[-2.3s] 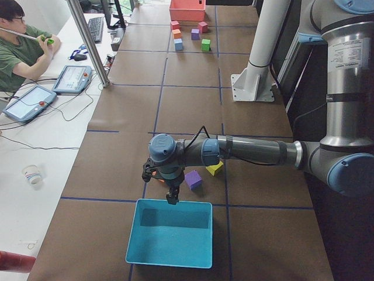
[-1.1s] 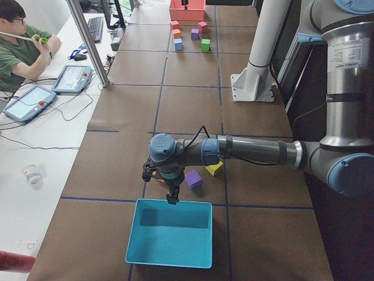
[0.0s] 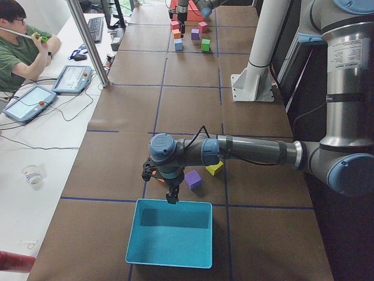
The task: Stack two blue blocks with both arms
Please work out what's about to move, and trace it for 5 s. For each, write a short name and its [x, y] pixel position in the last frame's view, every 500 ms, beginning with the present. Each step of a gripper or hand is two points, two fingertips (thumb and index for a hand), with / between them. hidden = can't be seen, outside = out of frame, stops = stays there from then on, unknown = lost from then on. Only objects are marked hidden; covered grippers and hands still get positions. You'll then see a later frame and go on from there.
light blue block: [178, 44] [178, 44] [177, 47] [175, 49] [173, 52] [173, 64] [173, 76] [173, 83] stops
hand on the left: [34, 37]/[38, 33] [33, 36]/[37, 32] [34, 36]/[38, 32] [35, 36]/[39, 32] [37, 36]/[41, 32] [37, 36]/[42, 32] [38, 36]/[42, 32] [39, 36]/[43, 32] [39, 36]/[43, 33] [30, 33]/[34, 30] [18, 30]/[22, 27]
robot's right gripper: [182, 39]/[180, 33] [181, 44]/[179, 38] [181, 49]/[179, 43] [179, 49]/[178, 45] [174, 56]/[175, 52] [173, 74]/[175, 69] [174, 85]/[175, 80] [173, 88]/[175, 81] [171, 79]/[174, 71] [169, 55]/[170, 47] [172, 28]/[170, 23]

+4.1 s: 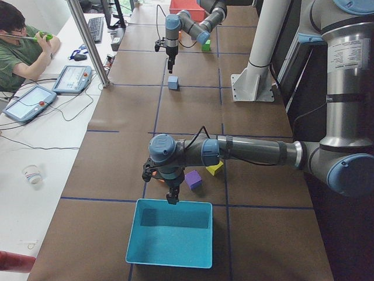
light blue block: hidden hidden hidden hidden [164, 145] [164, 145] [164, 145] [164, 144] [162, 138] [160, 132] [161, 119]
hand on the left: [39, 36]/[43, 33] [26, 32]/[31, 29] [14, 29]/[19, 26] [4, 26]/[9, 23] [4, 28]/[8, 25] [6, 29]/[10, 25] [8, 30]/[12, 26] [10, 30]/[14, 27] [11, 30]/[16, 27] [12, 30]/[18, 26] [13, 30]/[19, 27]
robot's left gripper: [177, 200]/[182, 180] [176, 199]/[181, 179] [170, 193]/[176, 173] [158, 181]/[167, 163] [152, 169]/[160, 152] [161, 154]/[165, 138] [161, 150]/[161, 135] [163, 148]/[163, 134] [165, 152]/[165, 139] [164, 148]/[164, 140] [158, 121]/[160, 114]
robot's right gripper: [171, 73]/[173, 65] [169, 47]/[169, 40] [175, 22]/[172, 16] [189, 7]/[185, 2] [199, 2]/outside stops

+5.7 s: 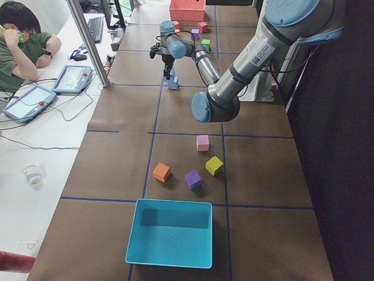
hand on the left: [14, 32]/[20, 32] [14, 32]/[20, 32] [13, 32]/[20, 33] [13, 32]/[20, 34] [13, 33]/[19, 34] [13, 33]/[19, 35] [11, 33]/[18, 36] [7, 33]/[14, 37] [9, 34]/[17, 38] [12, 34]/[20, 38] [15, 35]/[23, 39]
robot's left gripper: [168, 80]/[170, 75] [171, 76]/[173, 71] [169, 79]/[171, 74] [170, 79]/[172, 74] [171, 79]/[173, 74] [170, 78]/[174, 70] [165, 75]/[169, 66] [159, 102]/[166, 91] [157, 147]/[166, 132] [169, 193]/[176, 174] [171, 209]/[177, 188]

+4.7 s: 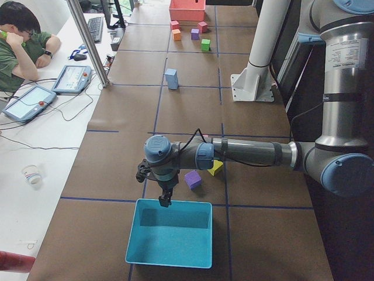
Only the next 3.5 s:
robot's left gripper: [170, 203]/[177, 183] [171, 210]/[177, 189] [172, 211]/[178, 190] stops

